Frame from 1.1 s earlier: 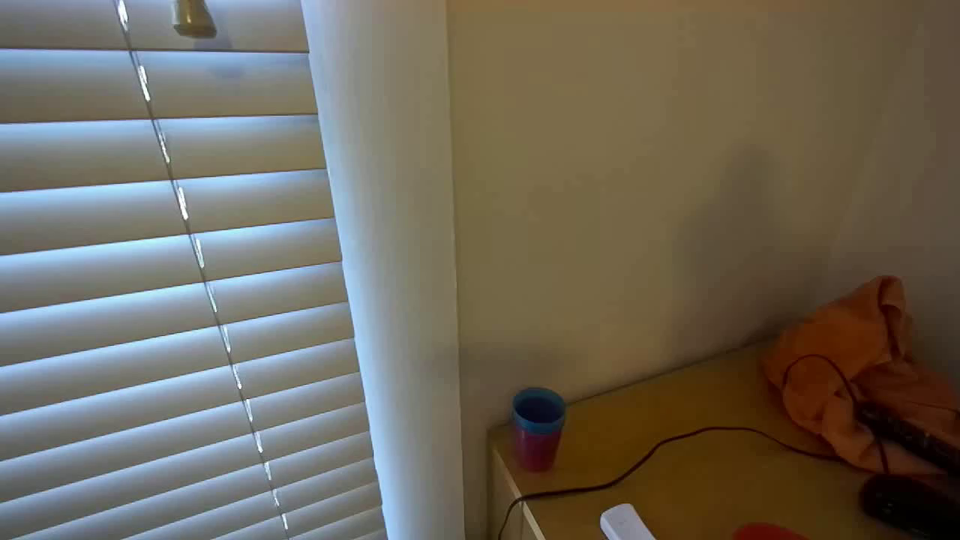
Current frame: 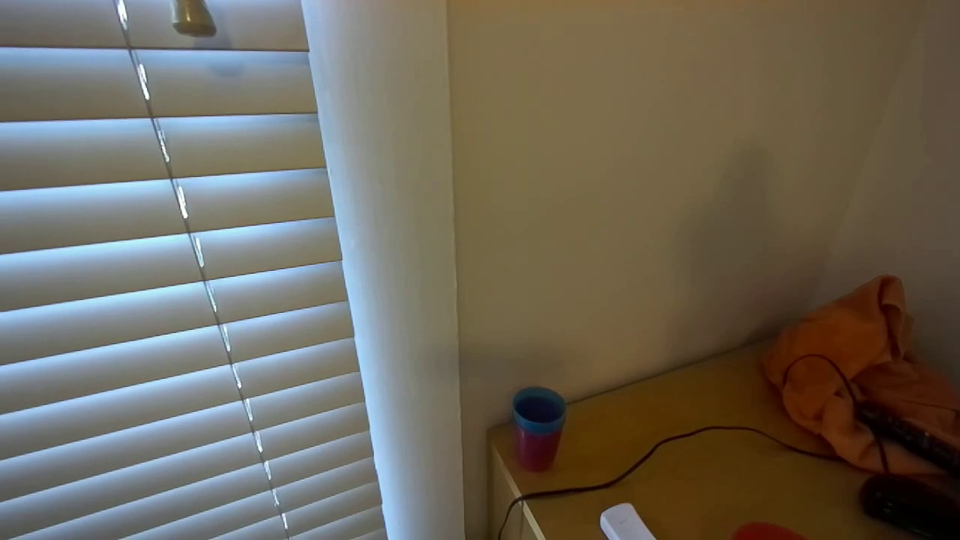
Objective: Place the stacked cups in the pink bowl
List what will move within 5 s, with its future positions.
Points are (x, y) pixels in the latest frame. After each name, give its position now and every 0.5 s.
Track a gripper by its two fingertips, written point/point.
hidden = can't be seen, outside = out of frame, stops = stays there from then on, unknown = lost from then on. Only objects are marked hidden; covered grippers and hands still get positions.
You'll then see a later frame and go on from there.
gripper: outside outside outside outside outside outside (822, 352)/(757, 364) (772, 353)/(708, 364) (770, 352)/(706, 363) (676, 383)/(618, 394) (626, 395)/(572, 405)

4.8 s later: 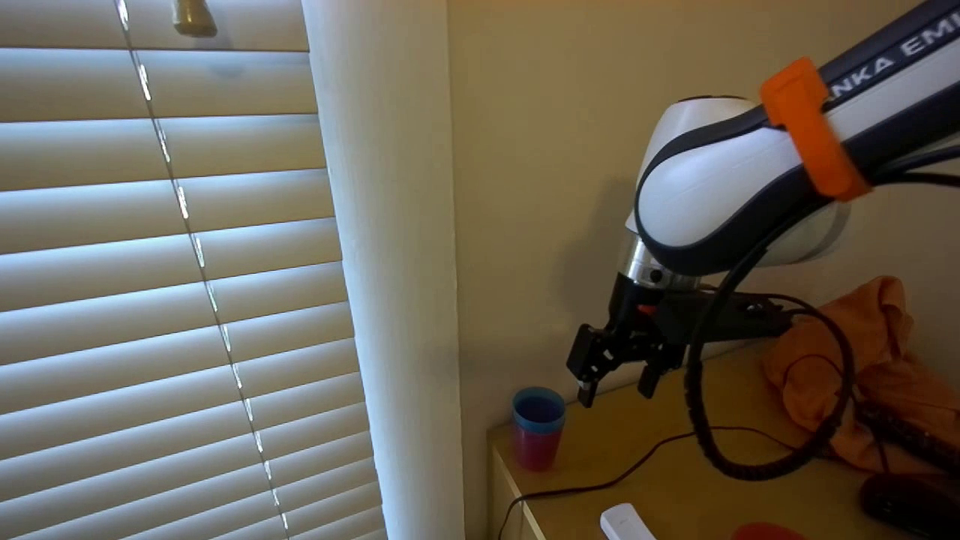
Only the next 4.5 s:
stacked blue and pink cups: (538, 429) (538, 429) (544, 431) (558, 439) (645, 469) (734, 505) (768, 517) (796, 512) (807, 525) (815, 535)
gripper: (642, 394)/(587, 403) (603, 393)/(551, 404) (581, 410)/(547, 417) (579, 428)/(575, 429) (628, 426)/(623, 427) (779, 501)/(771, 500) (811, 522)/(802, 521) (849, 518)/(840, 516) outside outside

